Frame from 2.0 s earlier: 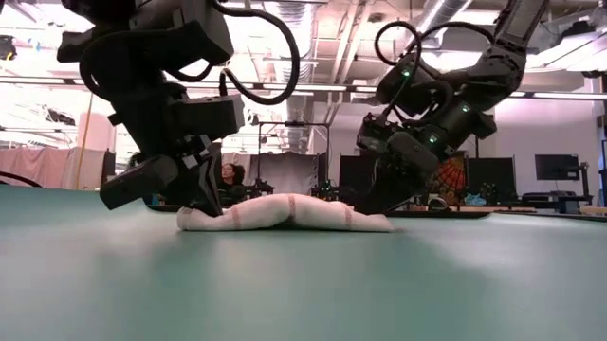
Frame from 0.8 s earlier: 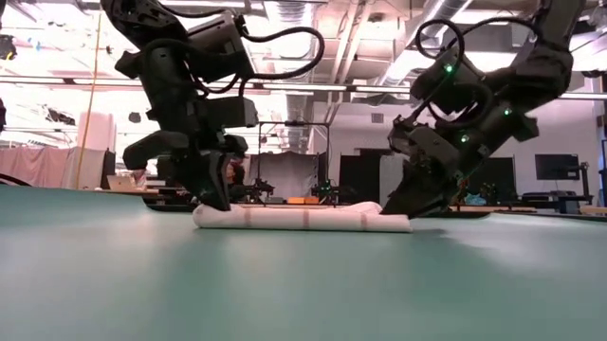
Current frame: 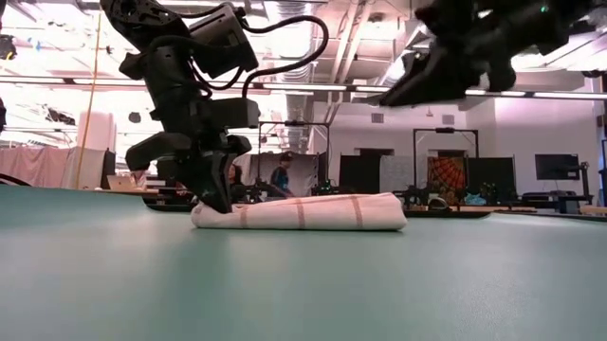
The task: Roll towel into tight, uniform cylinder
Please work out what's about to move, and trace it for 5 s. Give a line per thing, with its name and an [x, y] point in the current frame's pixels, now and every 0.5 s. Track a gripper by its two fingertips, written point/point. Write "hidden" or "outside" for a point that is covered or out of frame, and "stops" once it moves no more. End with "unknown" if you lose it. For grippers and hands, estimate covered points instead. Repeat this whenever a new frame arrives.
white towel with red stripes: [302, 213] [300, 214] [295, 214] [294, 214] [294, 214] [293, 216] [291, 217] [289, 210] [292, 211] [302, 212] [317, 213]
robot's left gripper: [237, 213]/[237, 213] [238, 213]/[238, 213] [239, 212]/[239, 212] [235, 214]/[235, 214] [235, 213]/[235, 213] [235, 213]/[235, 213] [236, 213]/[236, 213] [263, 149]/[263, 149] [251, 182]/[251, 182] [250, 207]/[250, 207] [245, 221]/[245, 221]
robot's right gripper: [388, 102]/[378, 101] [385, 187]/[365, 173] [397, 260]/[377, 246] [386, 215]/[372, 207] [399, 178]/[375, 160] [393, 227]/[369, 208] [404, 251]/[395, 244] [403, 247]/[402, 246] [410, 250]/[409, 249] [411, 246]/[410, 246] [429, 211]/[428, 211]

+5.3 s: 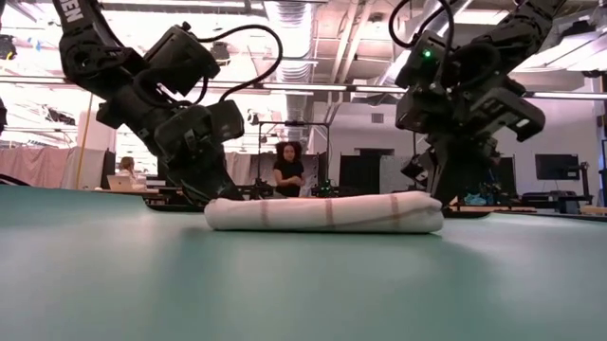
white towel with red stripes: [325, 213] [326, 210] [327, 209] [332, 208] [338, 206] [340, 208] [342, 210] stops
robot's left gripper: [255, 208]/[255, 208] [251, 212]/[251, 212] [247, 211]/[247, 211] [238, 200]/[238, 200] [249, 126]/[249, 126] [292, 151]/[292, 151] [288, 196]/[288, 196] [282, 221]/[282, 221] [280, 224]/[280, 224] [272, 228]/[272, 228] [271, 229]/[271, 229]
robot's right gripper: [435, 204]/[435, 205] [436, 192]/[435, 192] [425, 194]/[425, 195] [417, 199]/[419, 200] [433, 208]/[434, 209] [431, 208]/[432, 209] [430, 208]/[432, 210] [421, 195]/[425, 200] [427, 149]/[425, 152] [436, 181]/[408, 172] [437, 228]/[408, 216]

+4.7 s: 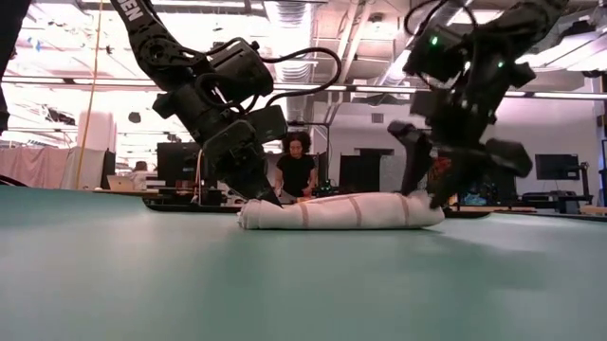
white towel with red stripes: [343, 212] [339, 215] [334, 215] [349, 214] [360, 212] [362, 209] [368, 207] [376, 206] [379, 206] stops
robot's left gripper: [271, 229]/[271, 229] [271, 229]/[271, 229] [270, 230]/[270, 230] [271, 228]/[271, 228] [281, 231]/[281, 231] [274, 158]/[274, 158] [284, 138]/[284, 138] [287, 142]/[287, 142] [300, 183]/[300, 183] [297, 211]/[297, 211] [314, 182]/[314, 182]
robot's right gripper: [429, 204]/[401, 192] [443, 242]/[413, 230] [430, 248]/[425, 246] [448, 222]/[444, 223] [451, 202]/[450, 206] [456, 221]/[458, 225] [459, 206]/[461, 211] [461, 184]/[464, 191] [456, 185]/[460, 191] [450, 184]/[453, 190] [449, 186]/[453, 193]

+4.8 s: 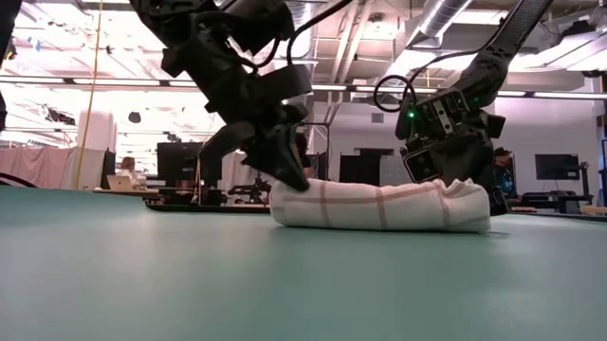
white towel with red stripes: [381, 207] [387, 207] [396, 207] [416, 209] [424, 209] [409, 210] [375, 211] [342, 213] [327, 213] stops
robot's left gripper: [314, 183]/[314, 183] [317, 187]/[317, 187] [333, 185]/[333, 185] [350, 206]/[350, 206] [336, 228]/[336, 228] [330, 233]/[330, 233] [313, 244]/[313, 244] [243, 227]/[243, 227] [247, 226]/[247, 226] [244, 222]/[244, 222] [241, 223]/[241, 223]
robot's right gripper: [450, 186]/[453, 192] [449, 187]/[452, 193] [454, 186]/[457, 193] [465, 187]/[467, 194] [472, 178]/[476, 206] [416, 180]/[420, 186] [379, 223]/[380, 224] [352, 193]/[352, 194] [452, 87]/[437, 96] [439, 124]/[399, 126] [427, 224]/[391, 205]

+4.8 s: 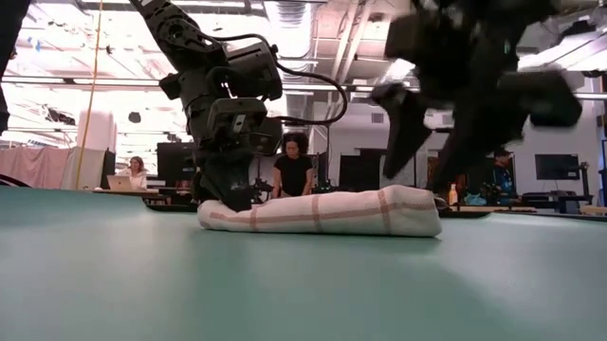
white towel with red stripes: [323, 212] [320, 215] [321, 217] [344, 218] [378, 218] [385, 218] [388, 218] [389, 213] [387, 212] [382, 211] [368, 205]
robot's left gripper: [241, 223]/[241, 223] [241, 223]/[241, 223] [238, 221]/[238, 221] [235, 215]/[235, 215] [265, 151]/[265, 151] [322, 180]/[322, 180] [304, 236]/[304, 236] [286, 250]/[286, 250] [288, 244]/[288, 244] [283, 246]/[283, 246] [281, 237]/[281, 237]
robot's right gripper: [430, 184]/[386, 173] [437, 258]/[402, 233] [422, 246]/[419, 243] [465, 224]/[460, 225] [501, 216]/[495, 220] [505, 217]/[499, 220] [512, 213]/[505, 216] [515, 192]/[510, 198] [499, 179]/[496, 185] [490, 193]/[488, 199] [461, 189]/[462, 195]

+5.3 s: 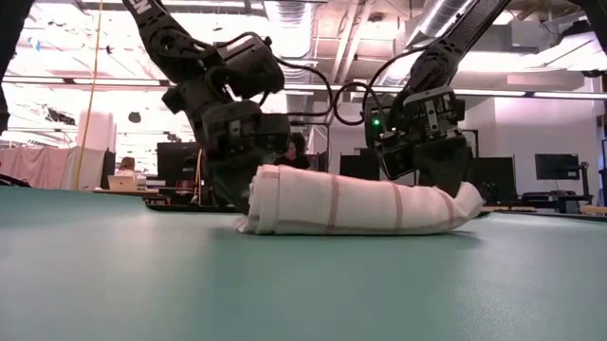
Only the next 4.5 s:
white towel with red stripes: [358, 204] [359, 204] [352, 204] [349, 205] [347, 206] [345, 208] [342, 210] [340, 212] [340, 211] [326, 211]
robot's left gripper: [275, 218]/[275, 218] [283, 129]/[283, 129] [300, 122]/[300, 122] [286, 148]/[286, 148] [287, 181]/[287, 181] [285, 209]/[285, 209] [262, 229]/[262, 229] [260, 231]/[260, 231] [260, 229]/[260, 229] [252, 219]/[252, 219]
robot's right gripper: [453, 197]/[455, 201] [448, 206]/[449, 210] [438, 207]/[439, 211] [431, 207]/[432, 212] [429, 209]/[430, 213] [428, 209]/[429, 213] [426, 213]/[430, 225] [429, 212]/[434, 226] [422, 141]/[419, 157] [428, 95]/[407, 96]

